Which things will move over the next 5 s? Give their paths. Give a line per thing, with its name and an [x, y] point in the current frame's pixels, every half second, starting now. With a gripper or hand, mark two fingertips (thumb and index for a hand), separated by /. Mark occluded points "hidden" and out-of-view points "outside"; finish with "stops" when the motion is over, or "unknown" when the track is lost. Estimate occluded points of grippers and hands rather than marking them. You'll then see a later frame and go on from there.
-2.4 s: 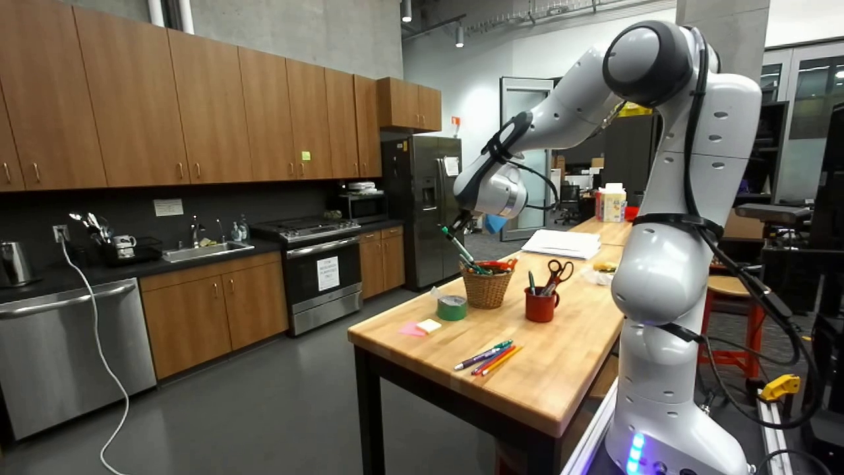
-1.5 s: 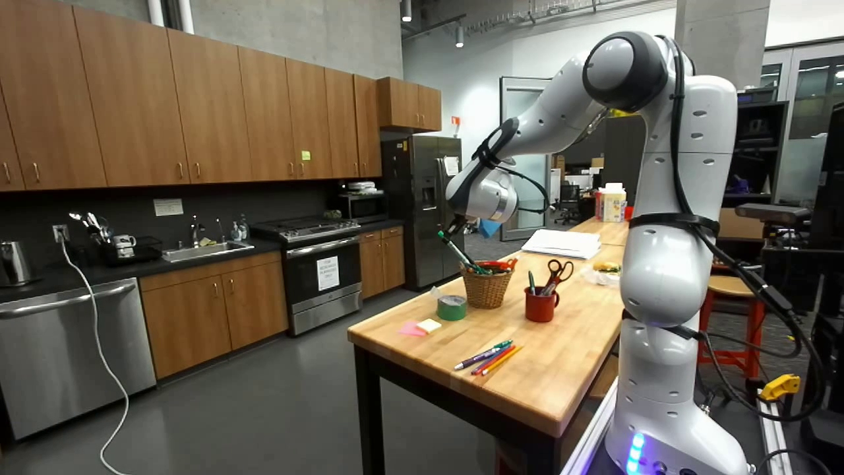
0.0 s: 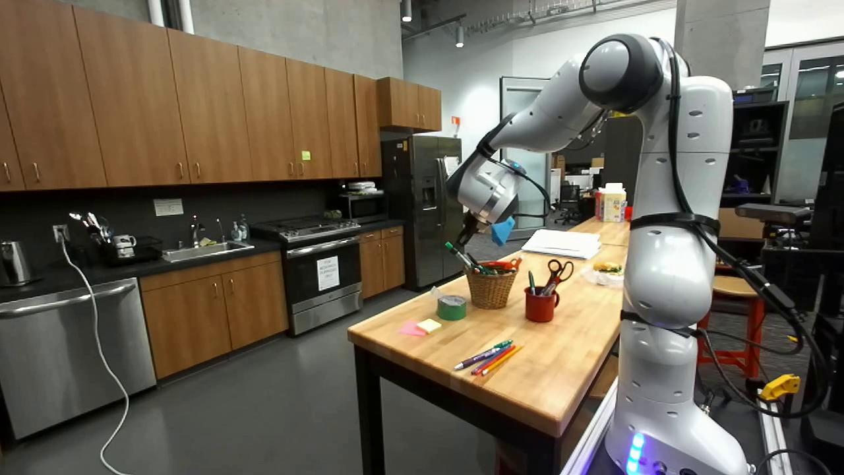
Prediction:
white marker with green cap: [462, 257] [460, 264] [459, 271] [449, 290] [443, 300] stops
human hand on the right: outside outside outside outside outside [565, 204]/[566, 207] [546, 209]/[548, 212] [525, 216]/[527, 220] [498, 221]/[501, 225] outside [367, 236]/[371, 241]
gripper: [454, 251]/[452, 254] [457, 254]/[455, 256] [461, 255]/[456, 262] [464, 250]/[455, 263] [453, 255]/[445, 269] [450, 266]/[442, 282] [452, 265]/[447, 280] [440, 255]/[436, 268] [436, 264]/[432, 276] [437, 271]/[434, 282] [439, 275]/[436, 285]

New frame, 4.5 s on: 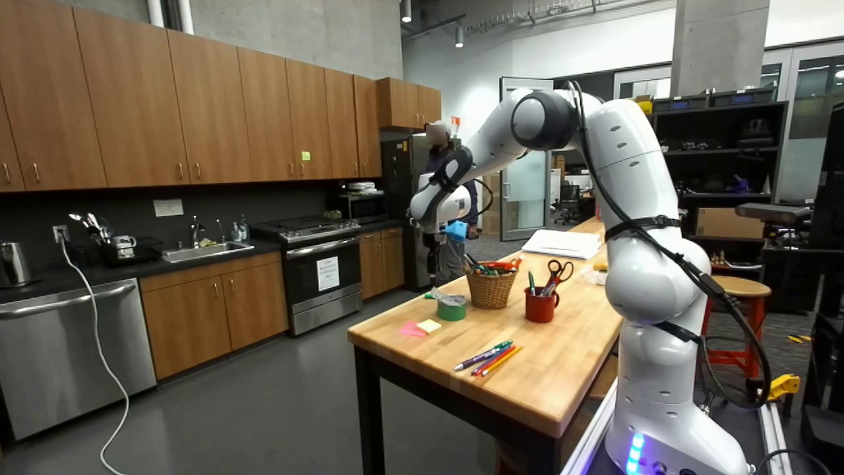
human hand on the right: outside [367, 236]/[371, 241] [265, 229]/[265, 234] outside outside outside outside outside outside outside outside
human hand on the left: outside [326, 202]/[322, 206] [256, 206]/[253, 210] outside outside outside outside outside outside outside outside
gripper: [437, 271]/[434, 282] [439, 276]/[436, 286] [440, 282]/[438, 291] [439, 290]/[437, 299] [435, 294]/[434, 298] [432, 290]/[432, 290] [428, 288]/[427, 290] [419, 294]/[416, 300] [422, 298]/[418, 306] [426, 301]/[423, 308] [426, 303]/[425, 305]

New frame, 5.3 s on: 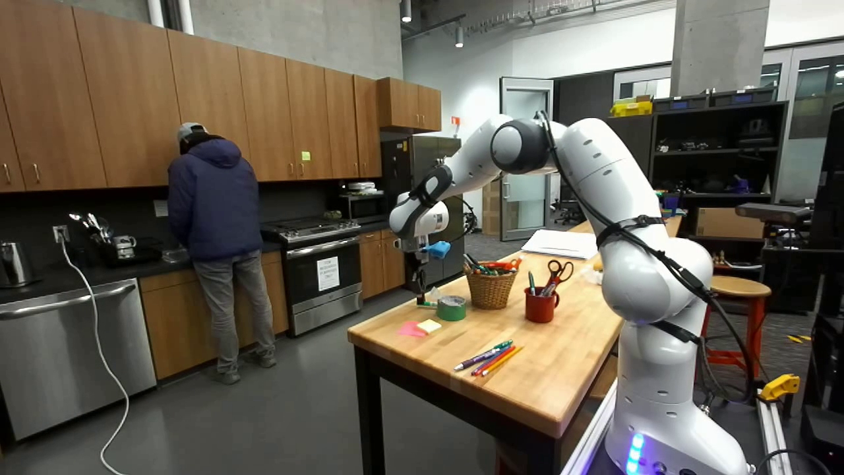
white marker with green cap: [435, 305] [427, 297] [419, 286] [416, 270] [427, 255] [446, 244] [458, 244] [466, 251] [476, 255] [481, 254] [484, 252]
gripper: [423, 302]/[422, 303] [412, 294]/[411, 296] [403, 281]/[402, 283] [400, 260]/[399, 262] [411, 244]/[409, 247] [432, 229]/[430, 231] [444, 230]/[442, 232] [454, 238]/[452, 240] [463, 241]/[461, 243] [470, 242]/[468, 244] [471, 241]/[469, 244]

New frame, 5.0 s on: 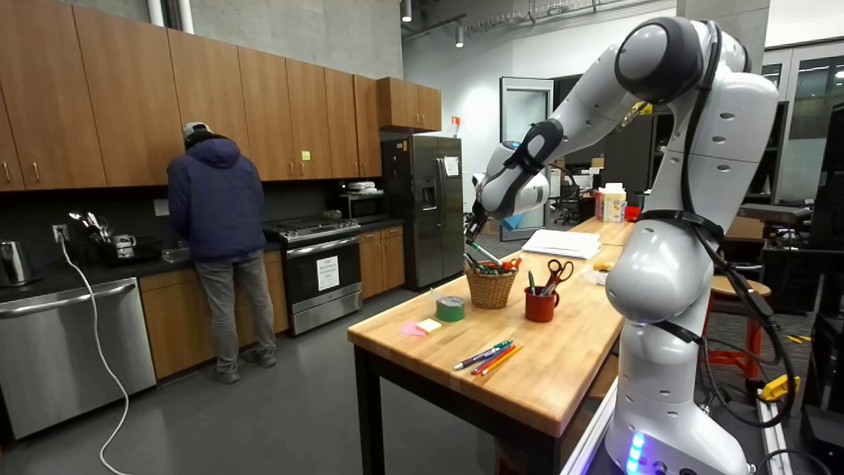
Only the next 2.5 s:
gripper: [471, 241]/[469, 244] [460, 247]/[459, 249] [467, 250]/[466, 252] [470, 248]/[464, 256] [462, 239]/[452, 252] [454, 239]/[437, 247]

